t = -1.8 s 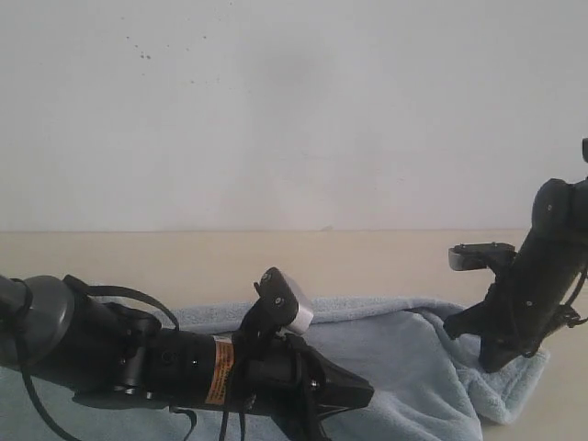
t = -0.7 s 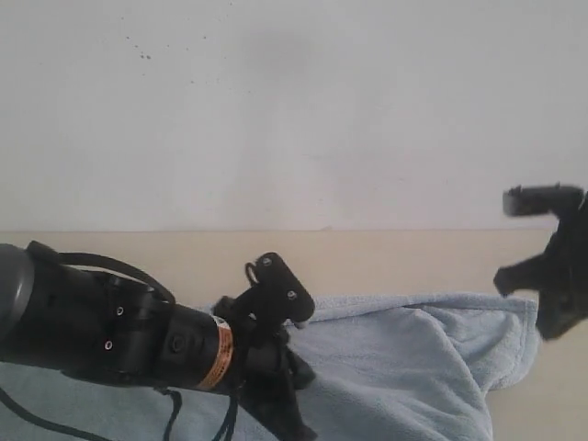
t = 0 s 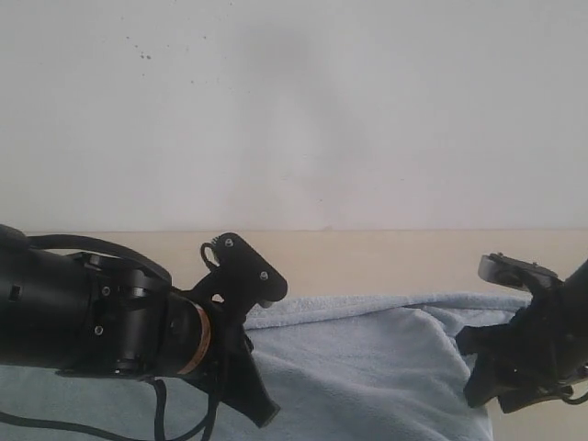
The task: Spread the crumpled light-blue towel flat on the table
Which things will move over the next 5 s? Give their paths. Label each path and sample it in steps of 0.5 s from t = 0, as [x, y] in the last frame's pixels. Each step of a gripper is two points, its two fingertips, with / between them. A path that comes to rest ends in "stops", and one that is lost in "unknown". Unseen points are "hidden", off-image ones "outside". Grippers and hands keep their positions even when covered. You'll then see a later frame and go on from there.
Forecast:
robot's left gripper: [241, 356]/[244, 359] [250, 356]/[253, 359] [266, 356]/[269, 359] [247, 351]/[249, 354] [240, 347]/[242, 349] [168, 292]/[171, 295] [144, 435]/[147, 439] [180, 402]/[183, 405] stops
robot's right gripper: [464, 401]/[499, 408] [441, 412]/[476, 412] [461, 429]/[464, 430] [378, 375]/[378, 376] [351, 338]/[389, 338] [369, 234]/[413, 233] outside [431, 428]/[452, 435] [419, 407]/[440, 417] [413, 407]/[444, 421] [412, 435]/outside

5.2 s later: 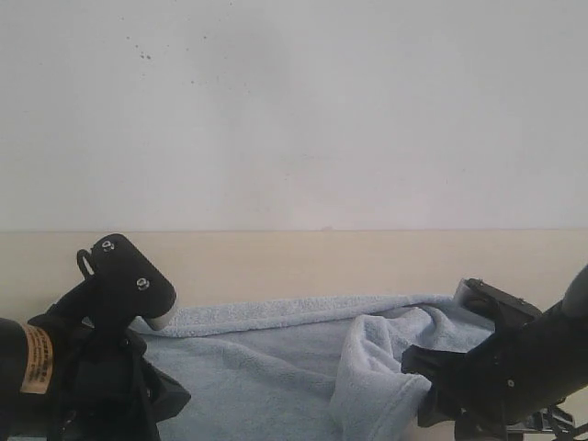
light-blue towel: [246, 375] [243, 374] [242, 373] [242, 373] [242, 373] [254, 378] [257, 379] [259, 379] stops
robot's right gripper: [414, 416]/[451, 433] [370, 392]/[405, 408] [362, 385]/[396, 405] [375, 375]/[380, 378] [386, 371]/[387, 371] [484, 408]/[485, 408] [486, 386]/[487, 385] [451, 426]/[491, 391] outside outside outside

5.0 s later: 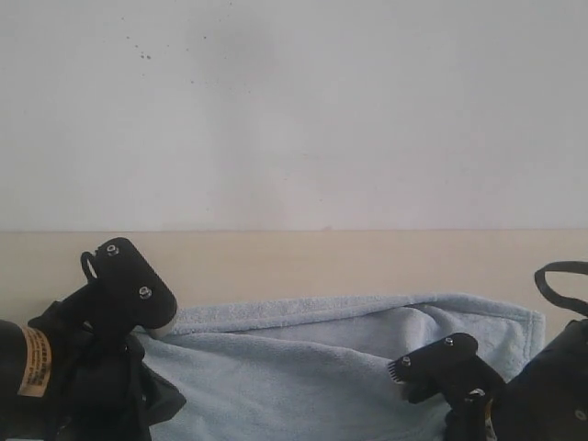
light-blue towel: [263, 381] [268, 381] [277, 380] [280, 379] stops
robot's left gripper: [177, 403]/[179, 407] [177, 403]/[179, 407] [174, 402]/[176, 406] [179, 419]/[181, 423] [149, 287]/[152, 288] [123, 276]/[155, 284] stops
robot's right gripper: outside outside outside outside [545, 247]/outside [528, 296]/[574, 301] [515, 307]/[564, 313] [525, 311]/[548, 313] [536, 312]/[537, 312] [538, 234]/[539, 234] [506, 307]/[509, 307]

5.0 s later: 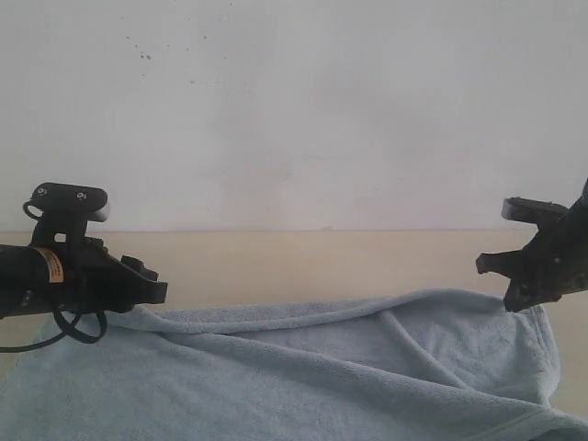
light-blue towel: [281, 377] [281, 377] [294, 371] [299, 368] stops
robot's left gripper: [122, 277]/[156, 284] [122, 277]/[156, 284] [122, 277]/[156, 284] [122, 277]/[156, 284] [95, 311]/[99, 312] outside outside outside outside outside outside
robot's right gripper: [506, 307]/[509, 307] [504, 315]/[506, 315] [503, 291]/[505, 291] [504, 234]/[506, 234] [574, 350]/[574, 350] outside [565, 356]/[565, 356] [546, 350]/[546, 350] stops

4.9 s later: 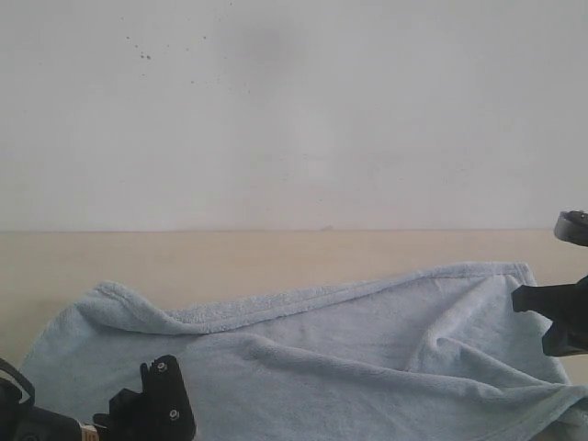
robot's left gripper: outside outside outside outside [148, 338]/[151, 341] [172, 296]/[175, 299] stops
robot's right gripper: [545, 349]/[545, 349] [544, 351]/[544, 351] [542, 352]/[542, 352] [541, 350]/[542, 350] [550, 417]/[550, 417] [547, 423]/[548, 423] outside outside outside outside outside

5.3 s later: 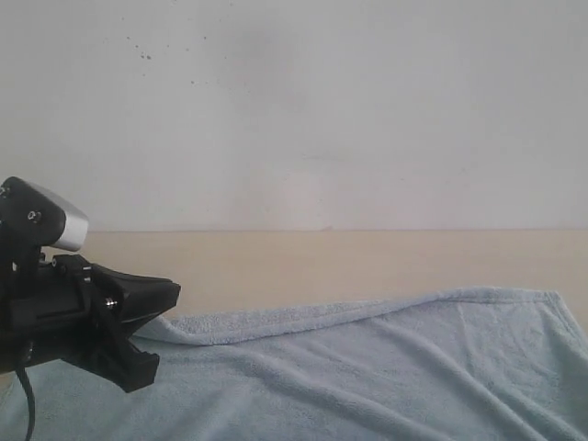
light-blue towel: [301, 378] [302, 378] [302, 378] [302, 378] [302, 378] [302, 378] [305, 378] [313, 379] [318, 379] stops
robot's left gripper: [174, 292]/[177, 294] [101, 264]/[104, 265] [112, 234]/[140, 242] [69, 266]/[81, 266] [30, 236]/[34, 236] [89, 236]/[132, 245] [123, 301]/[126, 303] [151, 346]/[153, 349] [112, 238]/[147, 256] [126, 301]/[165, 316] [137, 325]/[174, 342]
robot's right gripper: outside outside [508, 261]/[509, 261] [328, 253]/[328, 253] [283, 293]/[283, 293] [281, 303]/[300, 298] [285, 313]/[304, 308] [283, 272]/[305, 271] stops

